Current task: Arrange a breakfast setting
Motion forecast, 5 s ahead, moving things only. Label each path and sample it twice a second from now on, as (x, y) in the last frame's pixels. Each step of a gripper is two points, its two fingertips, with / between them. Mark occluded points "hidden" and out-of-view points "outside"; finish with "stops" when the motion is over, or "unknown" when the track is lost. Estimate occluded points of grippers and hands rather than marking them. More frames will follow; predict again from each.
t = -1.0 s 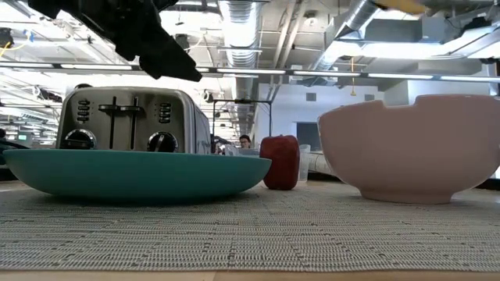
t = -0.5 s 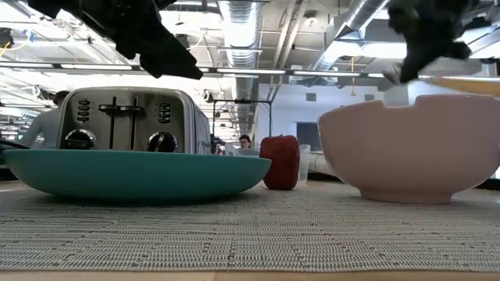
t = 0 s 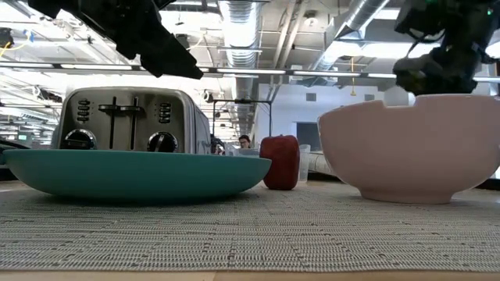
wooden-handled utensil: hidden (470, 174) (471, 182) (472, 190) stops
robot's left gripper: (201, 75)/(194, 65) (202, 72)/(195, 62) (203, 71)/(196, 61) (204, 71)/(197, 61) (204, 71)/(198, 61) (209, 36)/(205, 28) (165, 20)/(165, 20) (139, 34)/(139, 34) (124, 40)/(124, 40) (125, 70)/(125, 70) (125, 70)/(125, 70)
robot's right gripper: (420, 137)/(421, 137) (434, 169)/(436, 169) (443, 186)/(446, 187) (443, 190)/(452, 193) (436, 154)/(449, 159) (377, 80)/(380, 86) (356, 9)/(355, 11) (378, 24)/(378, 26) (402, 48)/(401, 48) (394, 74)/(392, 75) (392, 83)/(391, 84)

